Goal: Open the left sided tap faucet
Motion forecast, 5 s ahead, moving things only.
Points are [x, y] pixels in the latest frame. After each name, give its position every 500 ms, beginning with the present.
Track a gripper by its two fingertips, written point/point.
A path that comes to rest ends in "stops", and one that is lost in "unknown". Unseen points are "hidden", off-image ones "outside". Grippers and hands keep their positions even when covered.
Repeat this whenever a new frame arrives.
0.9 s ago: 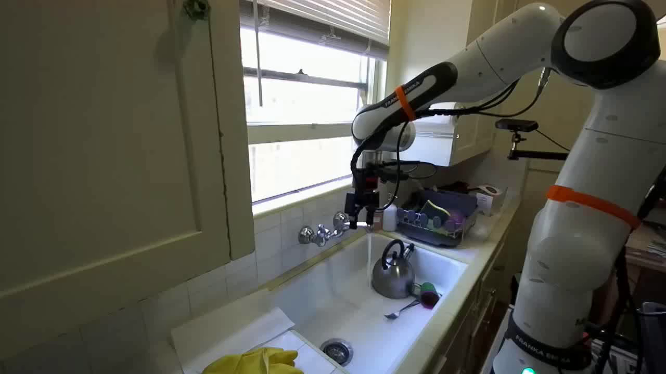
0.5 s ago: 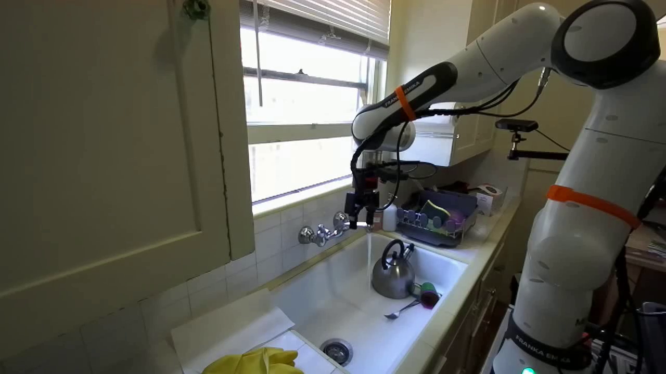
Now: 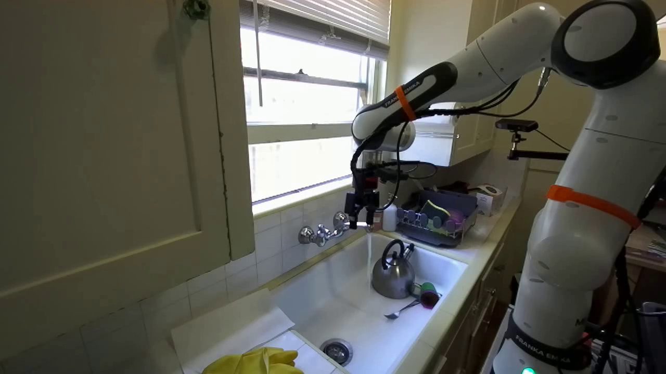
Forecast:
gripper: [369, 225]/[354, 229] [373, 215]/[357, 221] [374, 204]/[359, 209] [374, 206]/[360, 211] [374, 208]/[360, 213] [366, 214]/[349, 219] [348, 221]/[328, 224] [335, 228]/[314, 230] [329, 230]/[308, 232] stops

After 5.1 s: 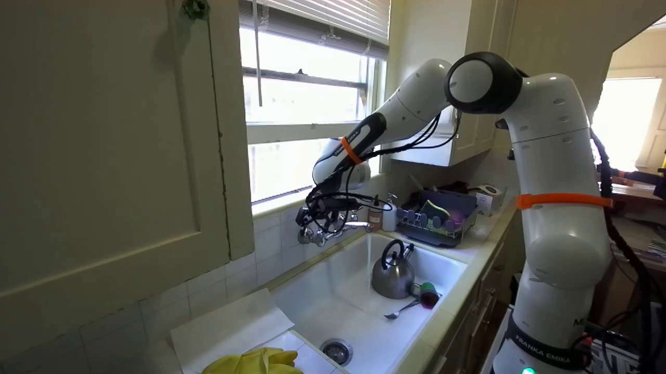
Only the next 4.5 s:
gripper: [324, 232]/[303, 235] [316, 236]/[294, 239] [313, 237]/[291, 240] [312, 237]/[291, 241] [313, 234]/[291, 238] [320, 227]/[300, 231] [340, 218]/[322, 224] [368, 212]/[352, 217] [380, 210]/[364, 215] [382, 209]/[367, 215]

